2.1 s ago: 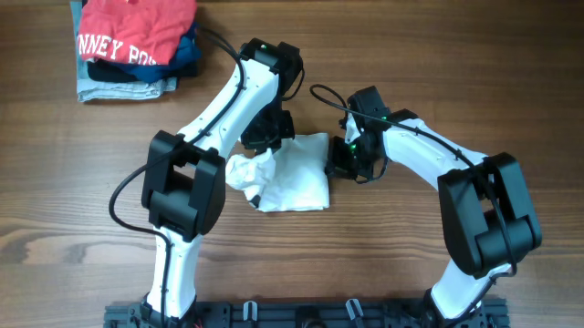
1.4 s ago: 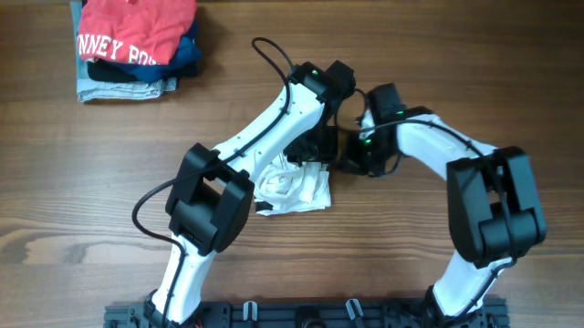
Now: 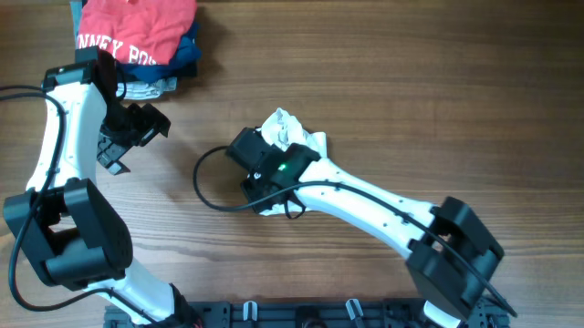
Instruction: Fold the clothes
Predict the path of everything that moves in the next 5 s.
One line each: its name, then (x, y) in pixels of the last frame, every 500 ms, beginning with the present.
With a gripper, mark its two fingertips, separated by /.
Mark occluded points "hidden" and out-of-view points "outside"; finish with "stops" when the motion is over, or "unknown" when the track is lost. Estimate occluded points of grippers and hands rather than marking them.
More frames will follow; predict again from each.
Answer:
white shirt with black stripes: (292, 165) (292, 165) (292, 165) (295, 164) (299, 164) (304, 163) (305, 163) (308, 163) (310, 164) (310, 164) (316, 159)
robot's right gripper: (252, 197)/(275, 183) (263, 195)/(276, 186) (248, 208)/(263, 194) (291, 187)/(291, 187) (335, 167)/(336, 167) (335, 160)/(359, 157) (302, 186)/(323, 175) (352, 165)/(353, 165) (354, 147)/(382, 145) (314, 138)/(331, 132) (341, 124)/(341, 124)

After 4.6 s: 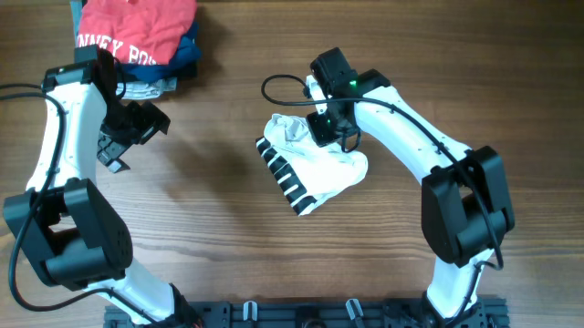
white shirt with black stripes: (310, 164) (317, 159) (320, 157) (320, 157) (320, 157) (320, 157) (320, 157) (328, 157) (340, 159) stops
robot's right gripper: (315, 137)/(327, 132) (348, 122)/(359, 120) (329, 112)/(362, 106) (297, 154)/(315, 143) (320, 141)/(320, 141) (295, 128)/(317, 117) (282, 146)/(304, 131) (300, 137)/(303, 135) (326, 130)/(328, 129) (330, 132)/(342, 128) (333, 127)/(334, 126)

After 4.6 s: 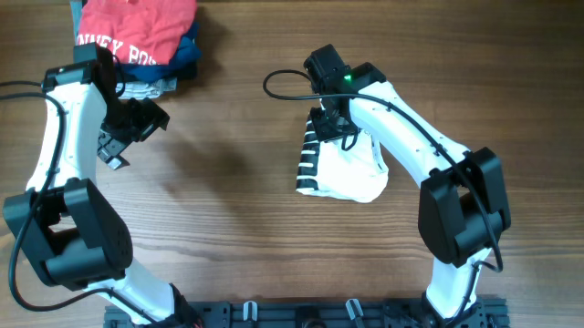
white shirt with black stripes: (342, 158) (342, 156) (342, 156) (342, 156) (342, 156) (342, 156) (342, 156) (351, 165) (363, 175) (369, 179) (369, 179)
robot's right gripper: (328, 133)/(339, 129) (338, 125)/(339, 125) (336, 118)/(357, 115) (329, 130)/(338, 128) (351, 121)/(351, 121) (339, 101)/(358, 101) (330, 121)/(337, 120) (352, 125)/(353, 125) (390, 155)/(410, 154) (416, 140)/(444, 150) (417, 148)/(428, 154)

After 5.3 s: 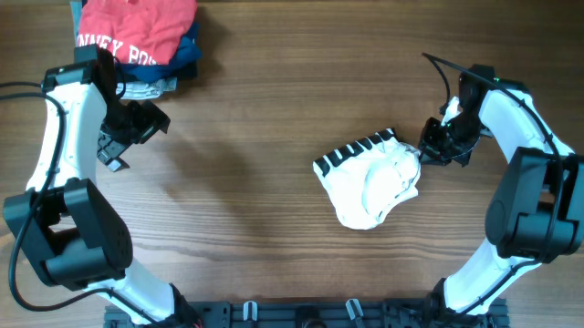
white shirt with black stripes: (369, 179) (367, 180) (372, 186) (365, 198) (358, 205) (360, 206) (360, 206) (360, 206) (359, 205) (356, 203) (347, 199)
robot's left gripper: (130, 164)/(165, 133) (130, 164)/(165, 133) (130, 164)/(165, 133) (130, 164)/(165, 133) (136, 163)/(169, 132) (243, 162)/(271, 153) (301, 191)/(335, 208) (318, 191)/(348, 213) (321, 188)/(334, 199) (321, 181)/(321, 181) (316, 161)/(316, 161)
robot's right gripper: (421, 161)/(421, 161) (401, 156)/(415, 163) (424, 168)/(424, 168) (389, 219)/(402, 224) (368, 225)/(390, 231) (442, 121)/(472, 147) (451, 121)/(482, 147) (448, 125)/(479, 151) stops

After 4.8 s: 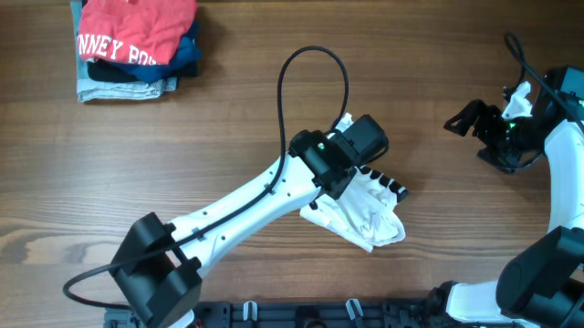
white shirt with black stripes: (353, 202) (335, 192) (335, 192) (335, 192) (335, 192) (335, 192) (335, 192) (335, 192) (335, 192) (332, 195) (330, 197)
robot's left gripper: (322, 167)/(322, 167) (285, 158)/(292, 161) (308, 170)/(341, 188) (336, 197)/(346, 201) (339, 213)/(339, 213) (323, 235)/(323, 235) (360, 176)/(366, 178) (341, 211)/(341, 211) (386, 182)/(387, 183) (362, 207)/(362, 207) (366, 237)/(366, 237)

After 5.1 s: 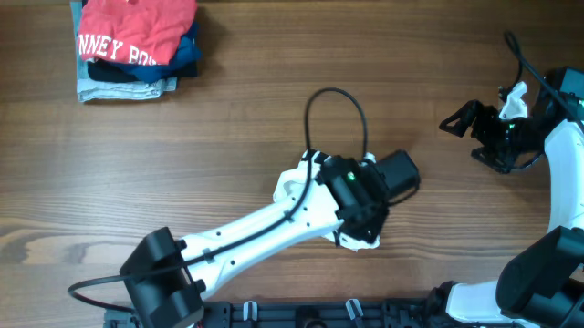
white shirt with black stripes: (330, 197) (332, 197) (333, 180) (336, 149) (333, 149) (332, 149) (337, 149) (334, 142) (296, 112) (240, 68) (187, 42)
robot's left gripper: (357, 225)/(362, 227) (318, 236)/(360, 221) (319, 233)/(353, 218) (293, 153)/(319, 155) (276, 143)/(310, 138) (290, 168)/(323, 156) (301, 159)/(330, 146) (323, 150)/(325, 149) (263, 114)/(264, 114) (223, 42)/(225, 42) outside

